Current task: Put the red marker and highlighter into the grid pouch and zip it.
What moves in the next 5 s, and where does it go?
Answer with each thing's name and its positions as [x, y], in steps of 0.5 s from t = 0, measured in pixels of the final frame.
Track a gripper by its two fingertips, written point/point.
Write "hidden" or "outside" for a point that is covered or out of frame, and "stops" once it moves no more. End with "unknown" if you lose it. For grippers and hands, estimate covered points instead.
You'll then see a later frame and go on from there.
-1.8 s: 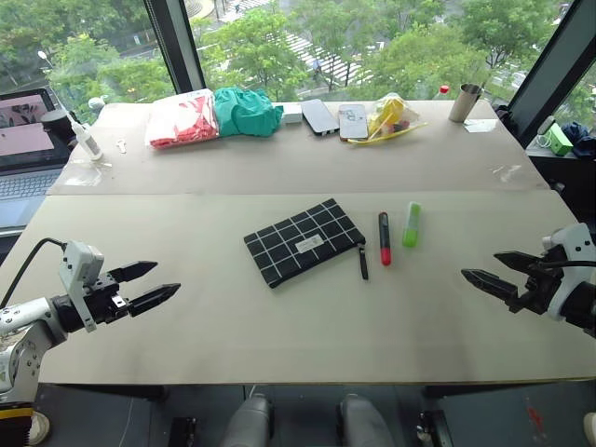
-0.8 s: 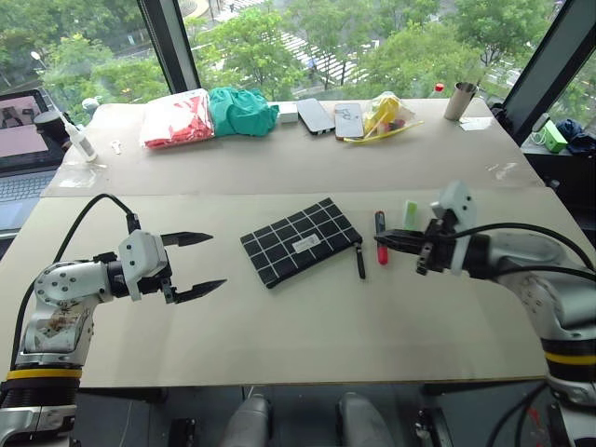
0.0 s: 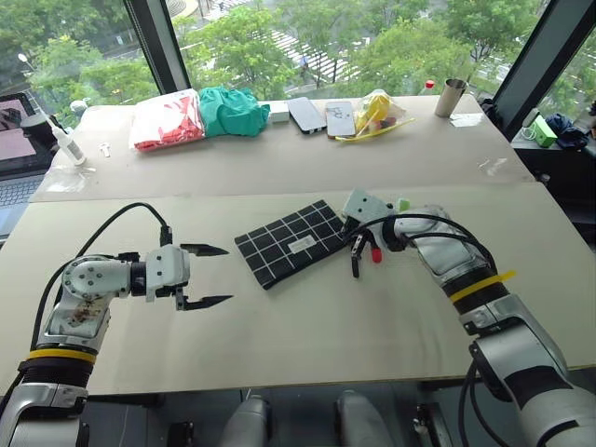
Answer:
black grid pouch: [295, 244] [297, 244] [299, 245] [299, 244] [299, 245] [298, 249] [301, 252] [308, 254] [309, 251] [309, 251] [307, 256]
left gripper: [229, 252]/[234, 296] [250, 246]/[252, 289] [271, 241]/[270, 282] [277, 258]/[274, 275] [276, 269]/[274, 275] [273, 275]/[272, 281] [275, 278]/[273, 283] [277, 275]/[276, 282] stops
right gripper: [340, 230]/[339, 238] [341, 231]/[340, 240] [342, 233]/[341, 242] [343, 234]/[342, 243] [359, 222]/[348, 235] [374, 245]/[356, 257] [372, 265]/[353, 276] [363, 265]/[348, 274] [352, 255]/[345, 260] [340, 268]/[336, 271] [318, 289]/[315, 293]

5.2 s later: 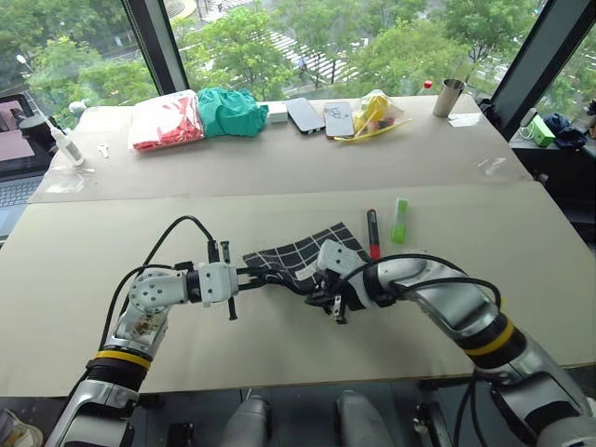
black grid pouch: [306, 258] [304, 248] [316, 261] [302, 247] [311, 249] [311, 250] [313, 249] [313, 247] [311, 246] stops
right gripper: [307, 298]/[304, 302] [322, 262]/[319, 265] [314, 307]/[311, 312] [315, 264]/[309, 283] [372, 245]/[363, 280] [415, 218]/[387, 237] [353, 263]/[333, 288] [336, 257]/[314, 275] [332, 258]/[325, 264] [333, 257]/[329, 261] [313, 281]/[310, 285]

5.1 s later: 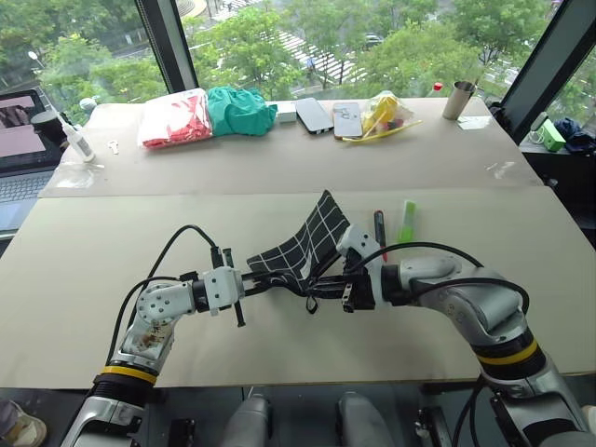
black grid pouch: [307, 246] [310, 246] [311, 258] [308, 252] [300, 248] [284, 244] [285, 245] stops
left gripper: [283, 272]/[283, 278] [282, 272]/[282, 278] [281, 277]/[281, 283] [280, 274]/[280, 281] [268, 268]/[269, 275] [247, 264]/[249, 271] [248, 268]/[250, 275] [250, 272]/[251, 278] [250, 272]/[251, 278] [251, 267]/[253, 274] [253, 267]/[254, 274]
right gripper: [308, 287]/[305, 291] [345, 250]/[341, 254] [323, 292]/[320, 296] [327, 275]/[322, 283] [357, 251]/[346, 265] [378, 232]/[361, 241] [394, 217]/[376, 226] [419, 201]/[399, 208] [417, 214]/[399, 223] [414, 215]/[398, 223] [405, 221]/[391, 223]

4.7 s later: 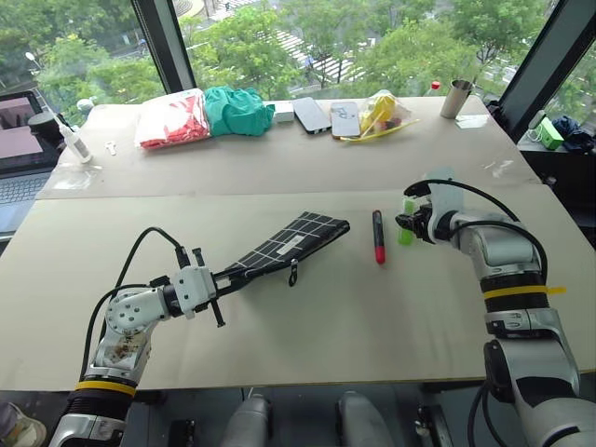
green highlighter: [407, 222] [405, 223] [406, 222] [400, 205] [383, 219] [374, 242] [374, 247] [372, 244] [362, 242] [352, 240] [333, 241]
right gripper: [411, 216]/[395, 219] [400, 223]/[388, 225] [404, 223]/[395, 225] [403, 202]/[395, 213] [386, 213]/[382, 229] [378, 234]/[375, 250] [379, 238]/[376, 255] [377, 234]/[374, 253] [365, 232]/[362, 251] [354, 230]/[350, 248] [332, 232]/[328, 249]

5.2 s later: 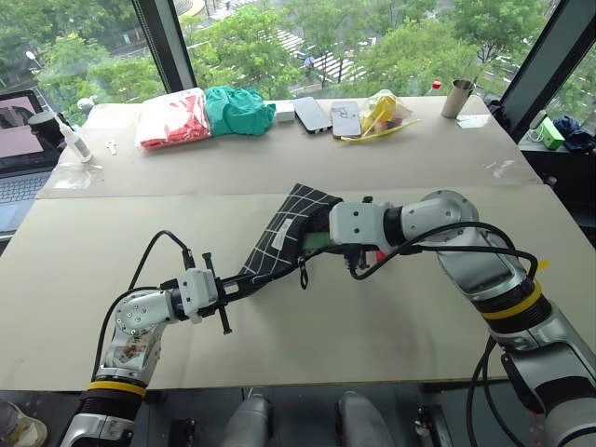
black grid pouch: [290, 235] [298, 248] [307, 250] [306, 250] [307, 251] [307, 251] [304, 250] [304, 250] [306, 251] stops
red and black marker: [379, 237] hidden [377, 237] [380, 237] [381, 237] [386, 237] [406, 228] [393, 229] [381, 236] [359, 251] [328, 258]
right gripper: [322, 232]/[319, 250] [321, 223]/[326, 276] [393, 189]/[371, 217] [403, 212]/[375, 230] [392, 227]/[371, 236] [387, 234]/[378, 238] [408, 223]/[402, 234] [399, 223]/[394, 236] [386, 229]/[382, 242] [363, 244]/[362, 257] [331, 245]/[332, 261]

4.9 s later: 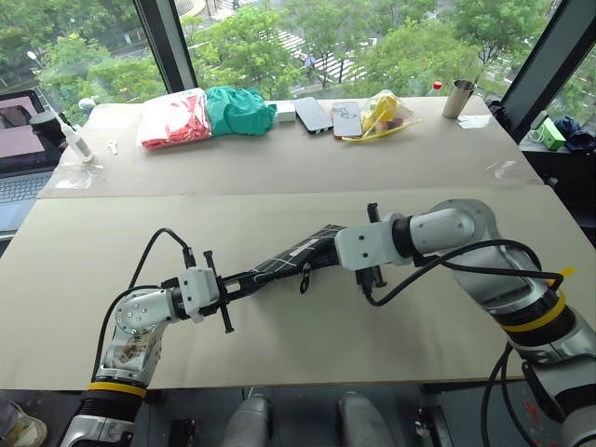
black grid pouch: [310, 252] [309, 247] [309, 249] [310, 253] [310, 253] [308, 251] [312, 252] [319, 256] [326, 260] [310, 254] [295, 264]
red and black marker: [330, 259] [320, 254] [320, 253] [322, 256] [321, 255] [319, 253] hidden hidden hidden hidden hidden
left gripper: [264, 270]/[265, 277] [264, 270]/[266, 277] [264, 271]/[266, 277] [264, 272]/[266, 278] [265, 270]/[267, 277] [265, 269]/[267, 276] [268, 271]/[270, 277] [272, 274]/[274, 280] [277, 277]/[277, 283] [265, 270]/[266, 277] [253, 275]/[250, 287]
right gripper: [331, 250]/[331, 263] [332, 225]/[335, 256] [344, 222]/[346, 258] [333, 274]/[323, 295] [306, 280]/[295, 294] [296, 275]/[291, 282] [319, 269]/[315, 274] [357, 264]/[354, 269] [395, 258]/[392, 264] [415, 255]/[409, 268] [428, 256]/[421, 272]

